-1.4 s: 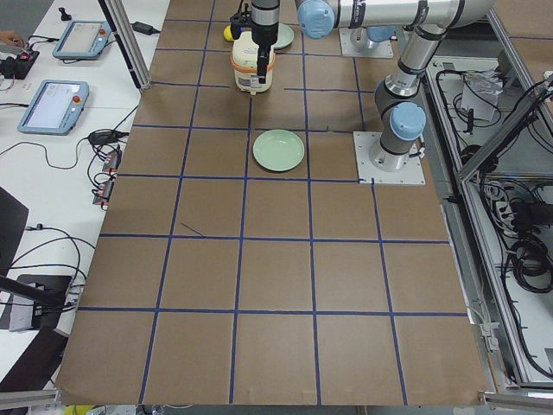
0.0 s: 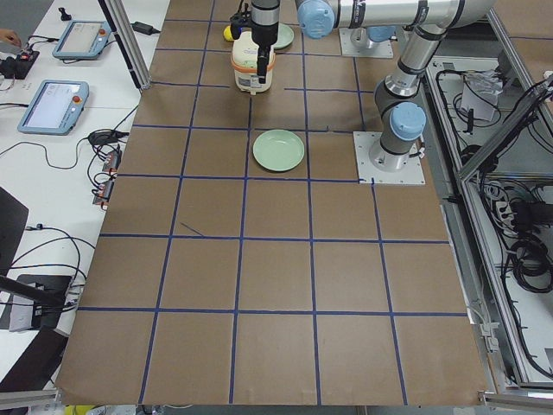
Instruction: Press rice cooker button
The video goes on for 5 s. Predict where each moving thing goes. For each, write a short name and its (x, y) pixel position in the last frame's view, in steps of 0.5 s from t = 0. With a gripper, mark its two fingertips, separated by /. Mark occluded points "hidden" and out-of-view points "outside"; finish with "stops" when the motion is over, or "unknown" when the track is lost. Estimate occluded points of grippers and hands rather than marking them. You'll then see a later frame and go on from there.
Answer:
left gripper: (253, 21)/(257, 21) (253, 21)/(257, 21) (253, 22)/(257, 22) (253, 25)/(257, 25) (253, 28)/(257, 28) (253, 31)/(257, 31) (253, 35)/(257, 35) (253, 37)/(257, 37) stops

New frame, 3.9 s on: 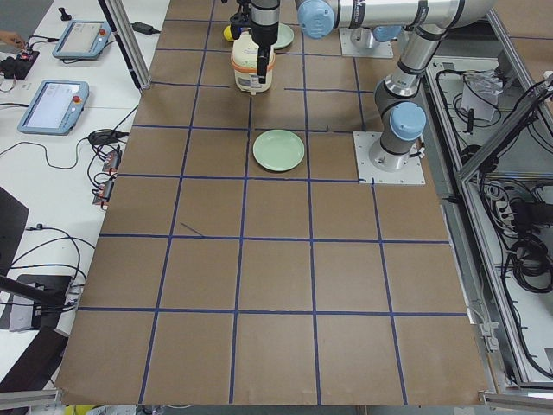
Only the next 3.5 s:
left gripper: (253, 39)/(257, 39) (253, 39)/(257, 39) (253, 40)/(257, 40) (253, 38)/(257, 38) (253, 29)/(257, 29) (253, 22)/(257, 22) stops

